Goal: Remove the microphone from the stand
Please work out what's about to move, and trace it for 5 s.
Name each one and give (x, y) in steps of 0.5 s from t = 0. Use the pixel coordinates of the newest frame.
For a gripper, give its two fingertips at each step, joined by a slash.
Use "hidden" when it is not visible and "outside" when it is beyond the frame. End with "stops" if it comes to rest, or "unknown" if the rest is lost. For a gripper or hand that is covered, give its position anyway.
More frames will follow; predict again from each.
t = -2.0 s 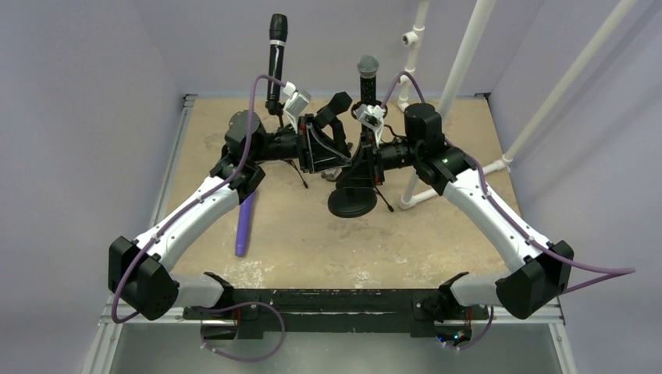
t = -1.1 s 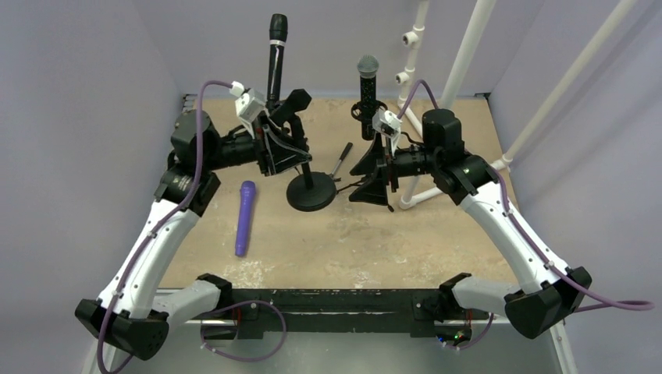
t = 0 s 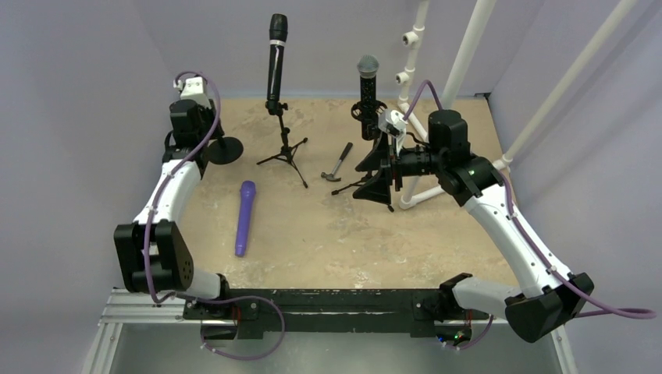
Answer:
black round-base microphone stand: (217, 135) (227, 139) stops
black microphone with white band: (276, 62) (276, 62) (276, 62) (276, 62) (276, 62) (276, 62) (276, 62) (276, 62) (276, 63) (279, 71) (281, 79)
black tripod microphone stand with clip: (282, 147) (282, 147) (282, 147) (282, 147) (282, 147) (282, 147) (282, 147) (282, 147) (283, 148) (285, 156) (288, 164)
robot's left gripper: (210, 121)/(218, 120) (225, 128)/(232, 128) (224, 127)/(231, 127) (215, 133)/(240, 132) (199, 119)/(232, 118) (224, 119)/(254, 130) (267, 129)/(290, 145) (277, 120)/(293, 131) (284, 117)/(293, 124) (288, 117)/(291, 119) (290, 125)/(292, 127)
robot's right gripper: (353, 193)/(356, 168) (353, 194)/(356, 169) (354, 193)/(357, 169) (355, 192)/(359, 168) (359, 179)/(371, 156) (358, 184)/(367, 160) (357, 188)/(365, 164) stops

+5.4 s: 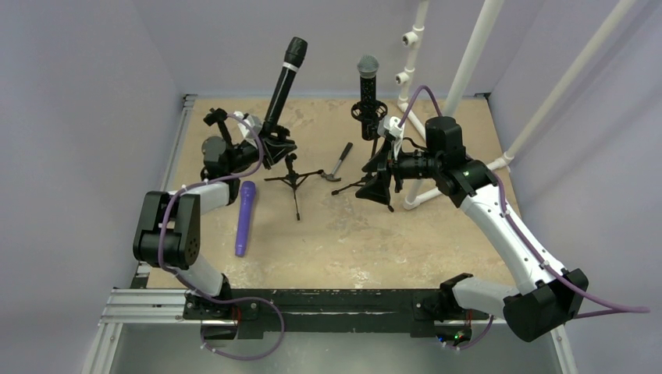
black microphone with white band: (282, 87) (273, 87) (276, 94) (296, 116) (304, 124) (306, 126) (308, 130) (309, 132) (310, 133) (313, 133) (319, 121)
black tripod microphone stand with clip: (290, 172) (288, 171) (288, 177) (297, 195) (302, 203) (303, 206) stops
robot's left gripper: (295, 142)/(296, 145) (289, 142)/(291, 144) (290, 150)/(291, 152) (306, 177)/(306, 180) (308, 178)/(309, 181) (310, 180)/(311, 182) (313, 182)/(314, 185) stops
robot's right gripper: (356, 193)/(363, 169) (357, 194)/(363, 170) (356, 195)/(362, 172) (339, 182)/(341, 161) (319, 150)/(320, 137) (306, 135)/(309, 130) (302, 133)/(304, 128) (300, 133)/(302, 131) (302, 135)/(303, 133) (305, 134)/(307, 133) (310, 119)/(312, 116)

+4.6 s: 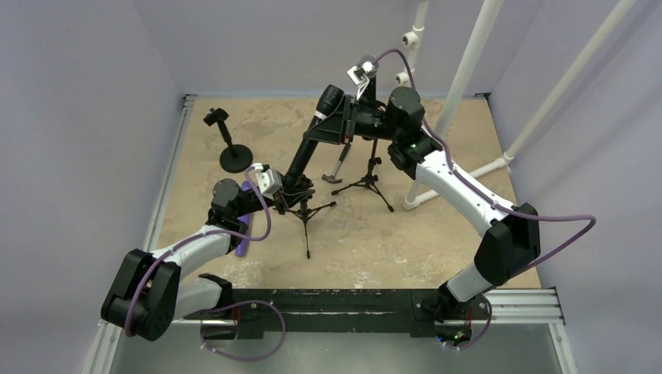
black microphone with white band: (313, 133) (321, 116) (335, 114) (341, 130) (346, 137) (346, 139) (340, 133) (334, 128) stops
robot's left gripper: (313, 187)/(314, 190) (313, 187)/(314, 190) (314, 185)/(315, 188) (306, 176)/(315, 197) (285, 157)/(297, 188) (272, 159)/(285, 190) (269, 157)/(279, 195) (308, 130)/(316, 153) (326, 139)/(329, 156) (334, 149)/(335, 156) (333, 147)/(334, 155)
robot's right gripper: (305, 133)/(307, 132) (310, 117)/(313, 114) (322, 121)/(325, 113) (328, 137)/(332, 128) (336, 148)/(338, 138) (336, 155)/(338, 145) (331, 157)/(330, 147) (319, 137)/(318, 129) (319, 135)/(318, 127) (320, 139)/(319, 130) (325, 147)/(323, 125)

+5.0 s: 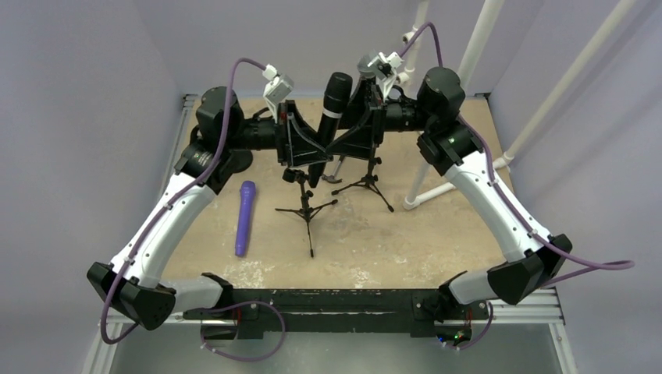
black microphone with white band: (330, 127) (246, 103) (226, 176) (212, 201) (210, 212) (215, 213) (221, 214) stops
robot's left gripper: (332, 146)/(333, 154) (256, 121)/(263, 127) (225, 187)/(235, 189) (209, 214)/(219, 214) (206, 224)/(216, 223) (213, 226)/(222, 226) (216, 226)/(225, 226) (214, 226)/(226, 227) (205, 217)/(225, 219) (213, 186)/(241, 202) (265, 183)/(280, 208)
robot's right gripper: (327, 148)/(324, 125) (342, 150)/(342, 124) (345, 155)/(345, 130) (347, 160)/(347, 134) (348, 163)/(348, 137) (348, 163)/(349, 136) (348, 164)/(349, 138) (348, 165)/(349, 139) (348, 166)/(351, 139) (345, 172)/(350, 145) (343, 176)/(349, 150)

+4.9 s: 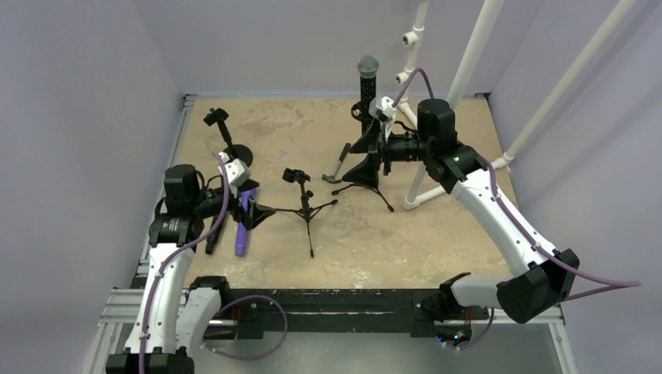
black tripod microphone stand with clip: (305, 208) (305, 208) (305, 206) (309, 203) (314, 195) (319, 186) (320, 187) (324, 193) (327, 196) (325, 184) (322, 172)
robot's left gripper: (259, 184)/(276, 209) (295, 172)/(305, 197) (307, 179)/(311, 188) (311, 183)/(312, 186) (316, 162)/(316, 164) (317, 152)/(317, 154) (316, 157)/(316, 160) (321, 166)/(321, 169) (326, 171)/(326, 174) (328, 172)/(327, 177) (314, 160)/(315, 190)
robot's right gripper: (343, 176)/(349, 150) (342, 178)/(349, 153) (344, 182)/(351, 157) (345, 185)/(352, 160) (341, 191)/(344, 166) (335, 200)/(334, 176) (336, 204)/(334, 181) (329, 191)/(328, 166) (319, 195)/(317, 185) (318, 195)/(317, 190) (318, 187)/(318, 182)

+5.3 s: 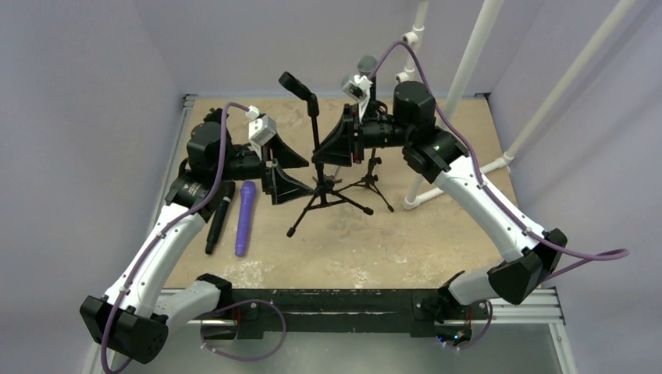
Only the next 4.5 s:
robot's left gripper: (309, 164)/(314, 189) (321, 161)/(324, 178) (326, 173)/(326, 175) (322, 183)/(322, 186) (321, 185)/(321, 188) (321, 185)/(322, 188) (322, 186)/(322, 189) (323, 190)/(323, 192) (325, 183)/(325, 185) (320, 192)/(319, 195)
robot's right gripper: (312, 158)/(313, 153) (308, 155)/(309, 151) (307, 152)/(309, 148) (315, 156)/(320, 142) (320, 167)/(322, 156) (317, 166)/(317, 160) (316, 169)/(316, 164) (321, 170)/(321, 161) (327, 171)/(328, 155) (340, 175)/(345, 152)

